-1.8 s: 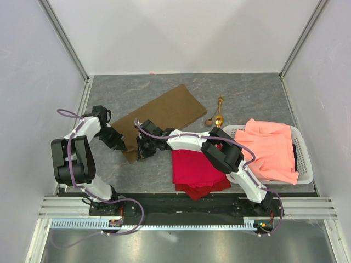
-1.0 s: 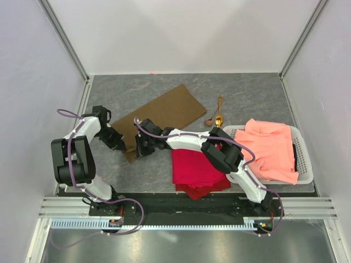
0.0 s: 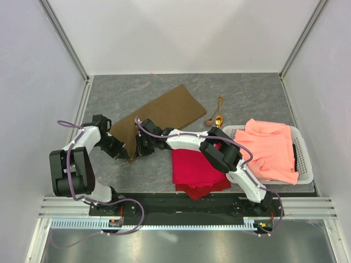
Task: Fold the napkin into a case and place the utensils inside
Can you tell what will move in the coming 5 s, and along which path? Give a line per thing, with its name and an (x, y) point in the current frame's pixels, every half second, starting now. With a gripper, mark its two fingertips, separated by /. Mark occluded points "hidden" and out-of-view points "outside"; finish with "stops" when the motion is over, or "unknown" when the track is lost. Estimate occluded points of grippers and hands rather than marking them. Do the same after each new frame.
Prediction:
robot's left gripper: (129, 158)/(129, 158) (128, 160)/(128, 160) (128, 160)/(128, 160) (126, 158)/(127, 156) (131, 161)/(131, 161) (128, 161)/(128, 161) (125, 147)/(125, 147) (118, 137)/(118, 137) (113, 135)/(113, 135) (109, 134)/(109, 134) (120, 134)/(120, 134)
robot's right gripper: (136, 157)/(136, 157) (136, 157)/(136, 157) (142, 153)/(143, 153) (143, 146)/(143, 146) (148, 146)/(148, 146) (154, 141)/(155, 141) (189, 112)/(191, 113) (202, 109)/(202, 109) (200, 114)/(200, 114) (200, 116)/(200, 116) (195, 111)/(195, 111)

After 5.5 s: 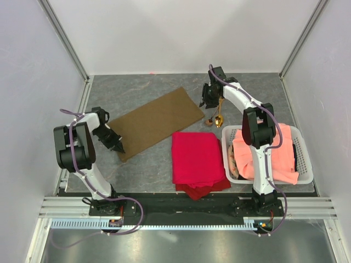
brown napkin: (154, 123) (152, 123) (152, 123) (152, 123) (152, 123) (152, 123) (154, 123) (155, 123) (161, 121) stops
robot's left gripper: (124, 152)/(124, 152) (116, 144)/(116, 144) (123, 143)/(123, 143) (124, 141)/(124, 141) (130, 144)/(130, 144) (131, 148)/(131, 148) (130, 146)/(130, 146) (134, 143)/(134, 143) (145, 126)/(145, 126) (161, 113)/(161, 113) (167, 112)/(167, 112)
robot's right gripper: (200, 106)/(205, 108) (197, 111)/(204, 112) (195, 118)/(201, 118) (195, 119)/(201, 118) (191, 107)/(199, 106) (192, 112)/(197, 111) (194, 111)/(194, 111) (196, 111)/(196, 111) (201, 101)/(201, 101) (201, 102)/(201, 102) (198, 98)/(198, 98)

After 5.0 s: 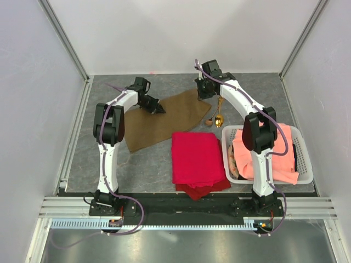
brown napkin: (163, 119) (160, 120) (155, 122) (152, 125) (150, 127) (147, 128) (146, 130) (145, 130) (147, 129) (146, 132) (143, 142)
robot's left gripper: (165, 112)/(165, 112) (165, 111)/(165, 111) (145, 121)/(145, 121) (138, 143)/(138, 143) (134, 140)/(134, 140) (132, 143)/(132, 143) (133, 145)/(133, 145) (123, 133)/(123, 133) (140, 131)/(140, 131) (141, 142)/(141, 142) (138, 137)/(138, 137)
robot's right gripper: (199, 99)/(199, 99) (189, 99)/(189, 99) (171, 96)/(171, 96) (149, 111)/(149, 111) (141, 116)/(141, 116) (134, 128)/(134, 128) (132, 130)/(132, 130) (133, 133)/(138, 135) (165, 126)/(165, 126) (164, 121)/(164, 121) (161, 118)/(163, 118)

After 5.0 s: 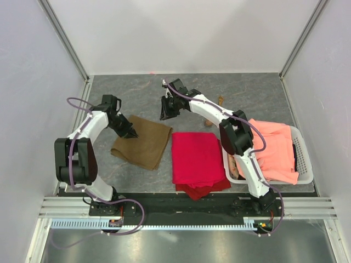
brown napkin: (143, 142) (143, 143) (145, 139) (145, 137) (145, 137) (143, 137) (138, 137) stops
robot's left gripper: (137, 136)/(137, 136) (137, 147)/(137, 147) (133, 142)/(135, 140) (123, 150)/(128, 145) (121, 153)/(127, 148) (121, 158)/(125, 154) (117, 159)/(120, 157) (111, 153)/(115, 148) (115, 155)/(119, 150) stops
robot's right gripper: (161, 119)/(162, 119) (158, 133)/(158, 133) (154, 121)/(156, 121) (159, 132)/(166, 132) (163, 142)/(171, 143) (155, 134)/(160, 134) (143, 136)/(146, 137) (145, 132)/(153, 134) (160, 143)/(165, 145) (161, 147)/(165, 150) (161, 150)/(164, 152)

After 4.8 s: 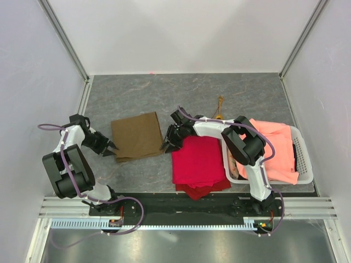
robot's left gripper: (116, 153)/(118, 149) (116, 153)/(118, 149) (116, 153)/(118, 150) (115, 153)/(118, 150) (115, 153)/(117, 150) (115, 153)/(117, 150) (113, 156)/(117, 151) (115, 158)/(119, 153) (112, 160)/(116, 155) (116, 155)/(116, 155) (112, 126)/(112, 126)
robot's right gripper: (161, 149)/(165, 152) (161, 151)/(164, 152) (160, 149)/(164, 151) (161, 151)/(165, 154) (161, 150)/(163, 152) (160, 150)/(162, 152) (161, 150)/(161, 150) (161, 150)/(161, 150) (161, 150)/(161, 150) (160, 147)/(160, 147) (152, 108)/(152, 108)

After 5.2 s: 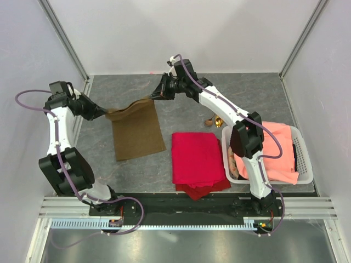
brown napkin: (137, 129) (138, 133) (138, 134) (137, 136) (136, 138) (136, 139) (136, 140) (136, 140) stops
robot's left gripper: (107, 111)/(107, 111) (117, 137)/(117, 137) (116, 147)/(116, 147) (116, 153)/(116, 153) (117, 158)/(117, 158) (118, 162)/(118, 162) (115, 157)/(115, 157) (118, 164)/(118, 164) (114, 159)/(115, 157) (119, 161)/(119, 161) (120, 166)/(120, 166)
robot's right gripper: (150, 99)/(150, 99) (159, 126)/(159, 126) (161, 139)/(161, 139) (162, 144)/(162, 144) (162, 146)/(162, 146) (163, 148)/(163, 148) (162, 146)/(162, 146) (164, 149)/(164, 149) (163, 145)/(169, 145) (158, 142)/(158, 142) (161, 152)/(161, 152)

